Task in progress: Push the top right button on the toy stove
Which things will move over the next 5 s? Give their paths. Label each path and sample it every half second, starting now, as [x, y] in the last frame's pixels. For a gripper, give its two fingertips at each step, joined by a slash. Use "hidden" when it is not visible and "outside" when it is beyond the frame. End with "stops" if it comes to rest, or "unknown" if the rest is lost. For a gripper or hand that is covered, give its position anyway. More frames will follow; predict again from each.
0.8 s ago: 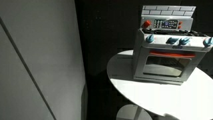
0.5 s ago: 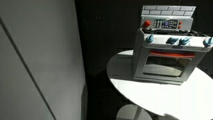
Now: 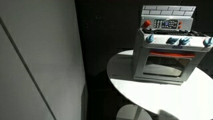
black robot gripper: outside outside outside [205, 26]/[212, 28] [195, 20]/[212, 22] [194, 21]/[212, 22] [192, 20]/[211, 22] [188, 22]/[207, 24] [186, 21]/[204, 23] [185, 22]/[203, 24] [183, 23]/[200, 25]

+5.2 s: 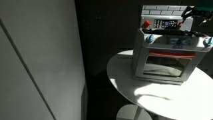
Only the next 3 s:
black robot gripper: [182, 23]/[199, 25] [181, 23]/[198, 26] [181, 23]/[198, 26] [187, 21]/[204, 24] [197, 19]/[212, 21] [210, 18]/[212, 20] outside

